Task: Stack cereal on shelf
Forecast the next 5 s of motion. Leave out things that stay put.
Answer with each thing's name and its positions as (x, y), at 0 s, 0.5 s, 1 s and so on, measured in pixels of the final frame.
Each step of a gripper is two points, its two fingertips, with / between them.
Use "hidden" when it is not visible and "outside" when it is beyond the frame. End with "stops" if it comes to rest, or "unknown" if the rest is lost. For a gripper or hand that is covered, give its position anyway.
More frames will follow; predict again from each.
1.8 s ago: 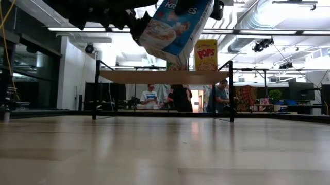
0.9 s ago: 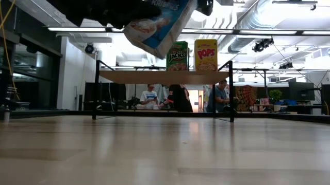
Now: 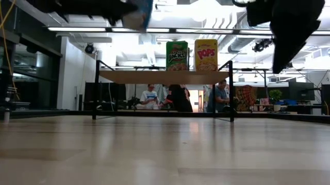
blue Rice Krispies box: (138, 10) (147, 45) (149, 57) (149, 60) stops
robot's left gripper: (137, 10)/(137, 7) (146, 48)/(147, 47) (148, 59)/(149, 58) (148, 61)/(149, 59) (140, 62)/(141, 60) (136, 64)/(138, 62) (120, 30)/(121, 25) (122, 3)/outside outside outside outside
robot's right gripper: (276, 72)/(277, 74) (246, 47)/(246, 60) (245, 47)/(245, 59) (245, 47)/(245, 59) (243, 47)/(244, 59) (242, 45)/(243, 58) (236, 46)/(237, 56) (211, 27)/(212, 35) (198, 7)/(198, 15) (198, 7)/(198, 16) (197, 4)/(198, 16)

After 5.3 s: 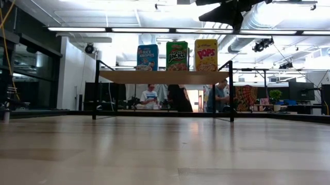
blue Rice Krispies box: hidden hidden hidden hidden hidden hidden hidden (112, 15) (139, 38) (142, 52) (145, 53)
robot's left gripper: outside outside outside outside outside outside outside outside (137, 40)/(135, 40) (143, 49)/(141, 49) (147, 48)/(144, 48)
robot's right gripper: (197, 4)/(199, 18) (198, 7)/(200, 21) (198, 9)/(201, 23) (199, 10)/(201, 25) (199, 10)/(201, 25) (199, 11)/(202, 25) (199, 11)/(201, 25) (200, 13)/(202, 27) (203, 21)/(206, 35) stops

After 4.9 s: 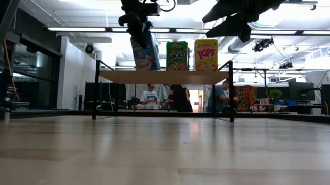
robot's left gripper: (147, 48)/(144, 48) (147, 48)/(143, 48) (149, 39)/(147, 40) (146, 37)/(143, 37) (150, 43)/(147, 42) (149, 43)/(146, 43) (148, 37)/(146, 36) (148, 39)/(146, 38) (150, 37)/(148, 37) (148, 8)/(150, 5) outside
robot's right gripper: (203, 22)/(206, 35) (203, 22)/(206, 35) (203, 23)/(206, 35) (203, 23)/(206, 35) (203, 23)/(206, 35) (203, 23)/(206, 35) (203, 22)/(206, 35) (203, 22)/(206, 35) (203, 22)/(206, 34) (201, 17)/(203, 29) (199, 11)/(201, 23)

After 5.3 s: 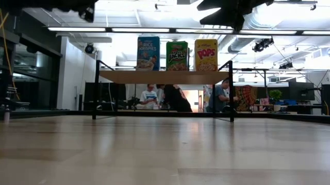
robot's left gripper: outside (88, 15)/(88, 15) (83, 23)/(83, 23) (83, 25)/(83, 25) (83, 25)/(83, 25) (83, 25)/(83, 25) (73, 48)/(73, 48) (72, 33)/(72, 33) stops
robot's right gripper: (198, 9)/(200, 22) (206, 3)/(207, 16) (241, 39)/(241, 40) (252, 45)/(252, 45) (258, 46)/(258, 46) (259, 52)/(259, 52) (260, 53)/(260, 53) (262, 41)/(262, 41) stops

